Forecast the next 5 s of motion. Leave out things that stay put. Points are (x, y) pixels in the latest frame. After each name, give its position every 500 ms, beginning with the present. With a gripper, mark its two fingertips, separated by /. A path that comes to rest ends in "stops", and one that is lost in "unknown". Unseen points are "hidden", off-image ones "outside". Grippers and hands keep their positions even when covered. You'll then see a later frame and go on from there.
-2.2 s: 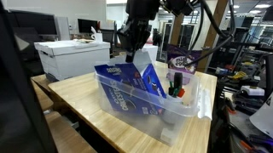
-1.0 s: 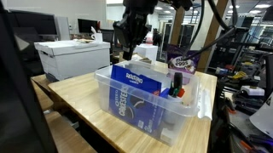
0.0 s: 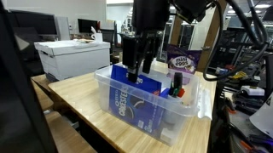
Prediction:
gripper: (145, 73)/(133, 81) (148, 76)/(135, 86) (146, 80)/(138, 86) (147, 83)/(140, 88) (152, 90)/(144, 97) (152, 93)/(145, 101) (151, 92)/(144, 102) (152, 93)/(146, 103) (152, 94)/(146, 103) (149, 99)/(148, 101) (148, 99)/(148, 100)

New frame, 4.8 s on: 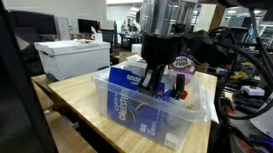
blue Oreo Cakesters box: (138, 102) (134, 97) (131, 93) (130, 89) (131, 88) (135, 99) stops
gripper: (149, 100)/(149, 100) (145, 94)/(144, 95) (139, 86)/(138, 86) (136, 79)/(135, 79) (128, 67)/(127, 67) (123, 58)/(122, 58) (110, 53)/(109, 53) (113, 56)/(113, 56) (135, 56)/(136, 56) (152, 53)/(153, 54) (169, 61)/(170, 61)

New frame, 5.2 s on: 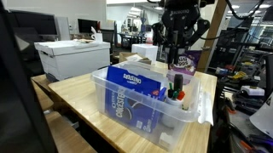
gripper: (171, 63)/(175, 64) (167, 63)/(179, 65) (158, 64)/(180, 70) (159, 71)/(189, 81) (158, 78)/(188, 91) (156, 86)/(185, 100) (153, 91)/(180, 106) (153, 95)/(179, 110) (153, 95)/(179, 111) stops

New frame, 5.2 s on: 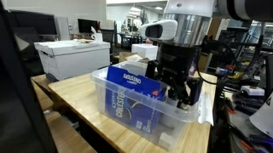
blue Oreo Cakesters box: (135, 99) (135, 98) (135, 99) (135, 99) (130, 91) (122, 70) (115, 40) (126, 24) (147, 17) (172, 35) (173, 44)
white cup with markers: (173, 106) (173, 106) (173, 106) (173, 106) (171, 106) (166, 107) (163, 108) stops
gripper: (153, 94)/(176, 111) (152, 97)/(173, 113) (151, 101)/(170, 116) (153, 106)/(165, 115) (154, 108)/(155, 109) (139, 87)/(140, 88) (132, 55)/(133, 56) (145, 32)/(146, 33) (167, 23)/(168, 23) (191, 42)/(192, 42) (189, 51)/(190, 51)

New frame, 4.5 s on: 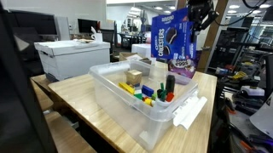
blue Oreo Cakesters box: (173, 36) (173, 44) (172, 53) (173, 59) (170, 61) (169, 60) (168, 60) (168, 60) (169, 60) (171, 62) (173, 65)
gripper: (191, 43)/(192, 43) (189, 52)/(190, 52) (191, 58)/(192, 58) (190, 64)/(191, 64) (186, 65)/(187, 65) (185, 66)/(185, 67) (184, 66)/(185, 66) (184, 66)/(185, 66) (184, 66)/(185, 67) (186, 68)/(186, 68) (189, 70)/(190, 71)

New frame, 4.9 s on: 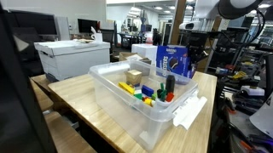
blue Oreo Cakesters box: (173, 65) (174, 67) (175, 70) (175, 72) (176, 72) (177, 73) stops
gripper: (188, 70)/(189, 70) (190, 72)/(191, 73) (191, 76)/(192, 77) (192, 78)/(192, 78) (191, 78)/(192, 78) (189, 77)/(195, 78) (185, 74)/(198, 77) (178, 60)/(194, 65) (178, 46)/(193, 52) (176, 41)/(193, 49) (171, 47)/(195, 55)

